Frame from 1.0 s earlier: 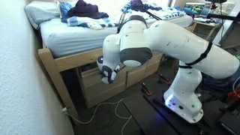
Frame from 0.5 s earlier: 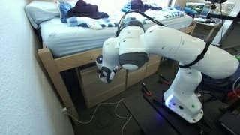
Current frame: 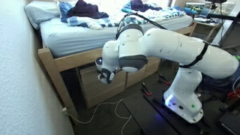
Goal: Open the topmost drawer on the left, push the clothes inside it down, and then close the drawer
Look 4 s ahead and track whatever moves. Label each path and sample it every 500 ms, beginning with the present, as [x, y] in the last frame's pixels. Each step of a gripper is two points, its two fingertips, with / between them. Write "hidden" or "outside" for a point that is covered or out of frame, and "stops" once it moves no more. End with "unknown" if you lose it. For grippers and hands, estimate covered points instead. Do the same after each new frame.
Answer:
gripper: [104, 72]/[104, 72] [104, 72]/[104, 72] [103, 71]/[103, 71] [102, 70]/[102, 70] [102, 72]/[102, 72] [104, 79]/[104, 79] [108, 80]/[108, 80] [107, 79]/[107, 79] [105, 77]/[105, 77]

